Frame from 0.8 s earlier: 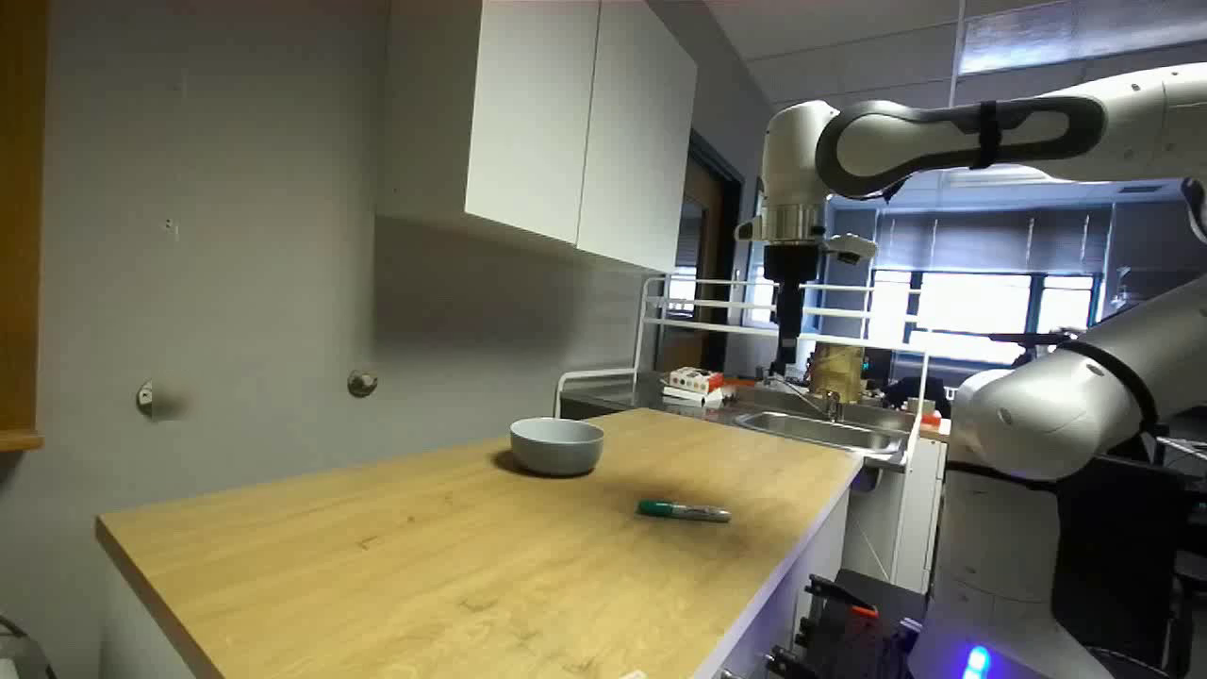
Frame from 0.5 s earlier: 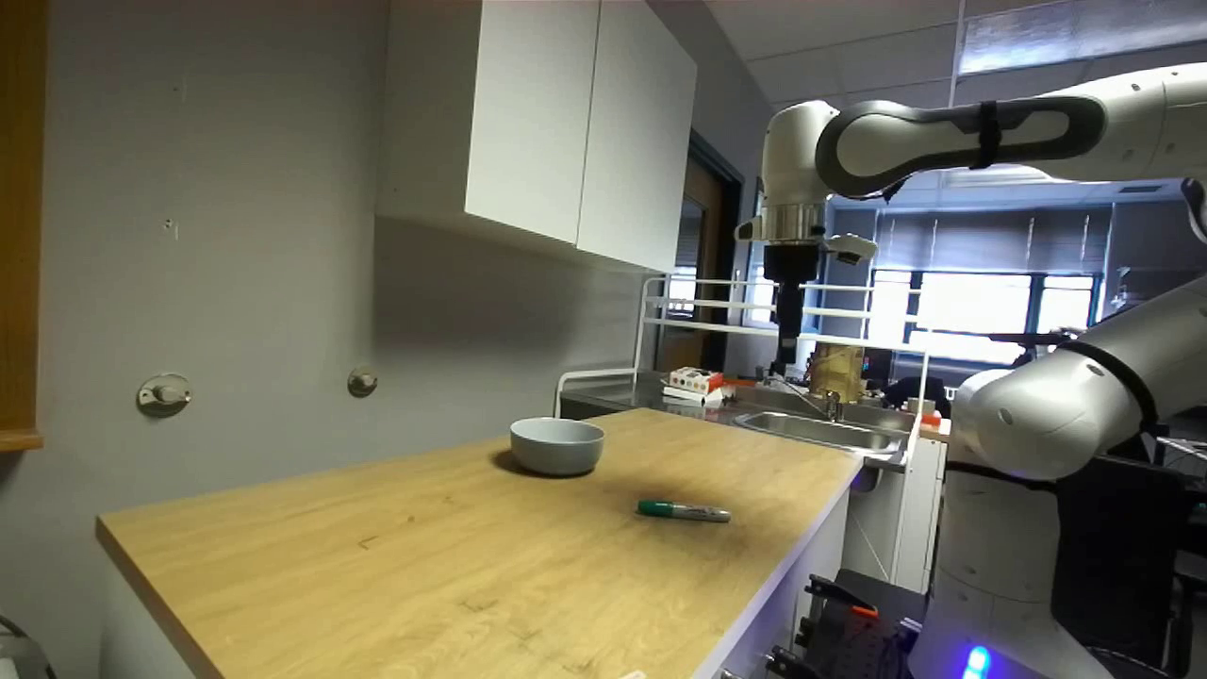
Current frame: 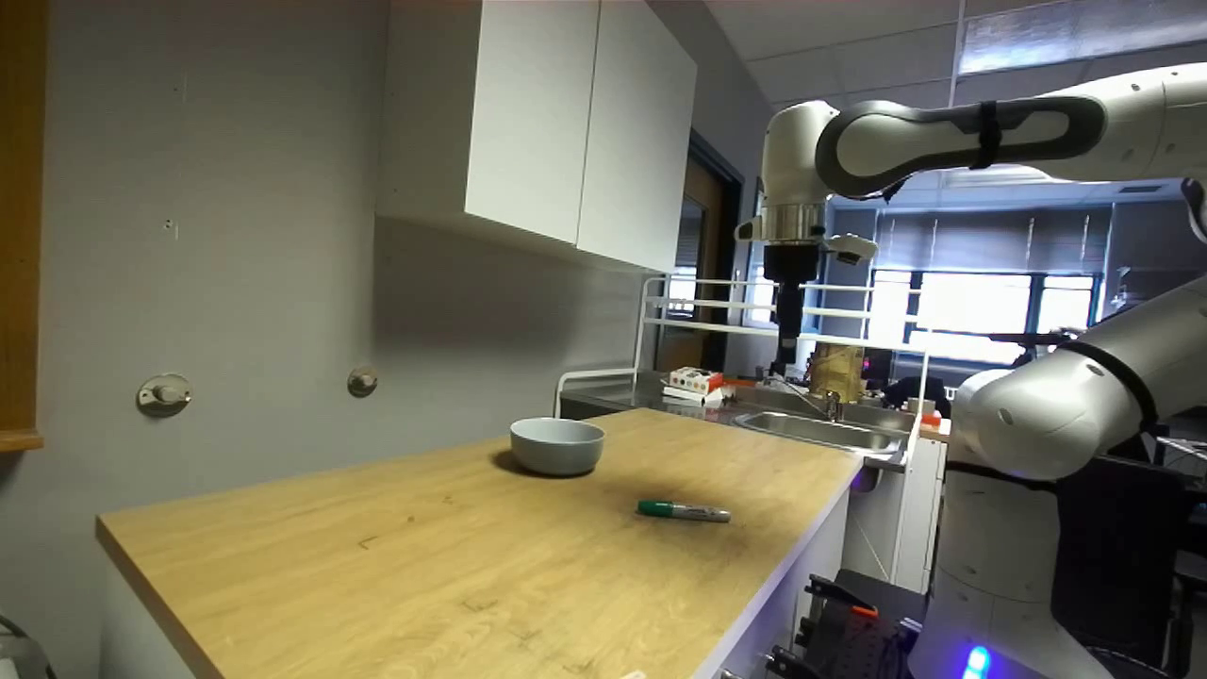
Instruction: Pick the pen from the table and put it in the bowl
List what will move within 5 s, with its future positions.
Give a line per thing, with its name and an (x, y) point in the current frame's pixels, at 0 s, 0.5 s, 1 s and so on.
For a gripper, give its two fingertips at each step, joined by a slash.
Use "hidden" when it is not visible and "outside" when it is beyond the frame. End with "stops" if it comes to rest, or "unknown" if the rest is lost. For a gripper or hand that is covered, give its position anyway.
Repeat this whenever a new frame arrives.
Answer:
green-capped marker pen: (683, 511) (683, 511) (683, 511) (683, 511) (683, 511) (682, 510) (682, 508) (679, 501) (644, 436) (610, 370) (581, 371)
gripper: (784, 349)/(786, 361) (761, 363)/(761, 376) (698, 401)/(693, 412) (665, 437)/(658, 446) (669, 470)/(665, 480) (677, 490)/(674, 500) (684, 509)/(682, 515) (681, 503)/(681, 506) (661, 434)/(658, 438) (613, 371)/(609, 374) (571, 359)/(566, 362)

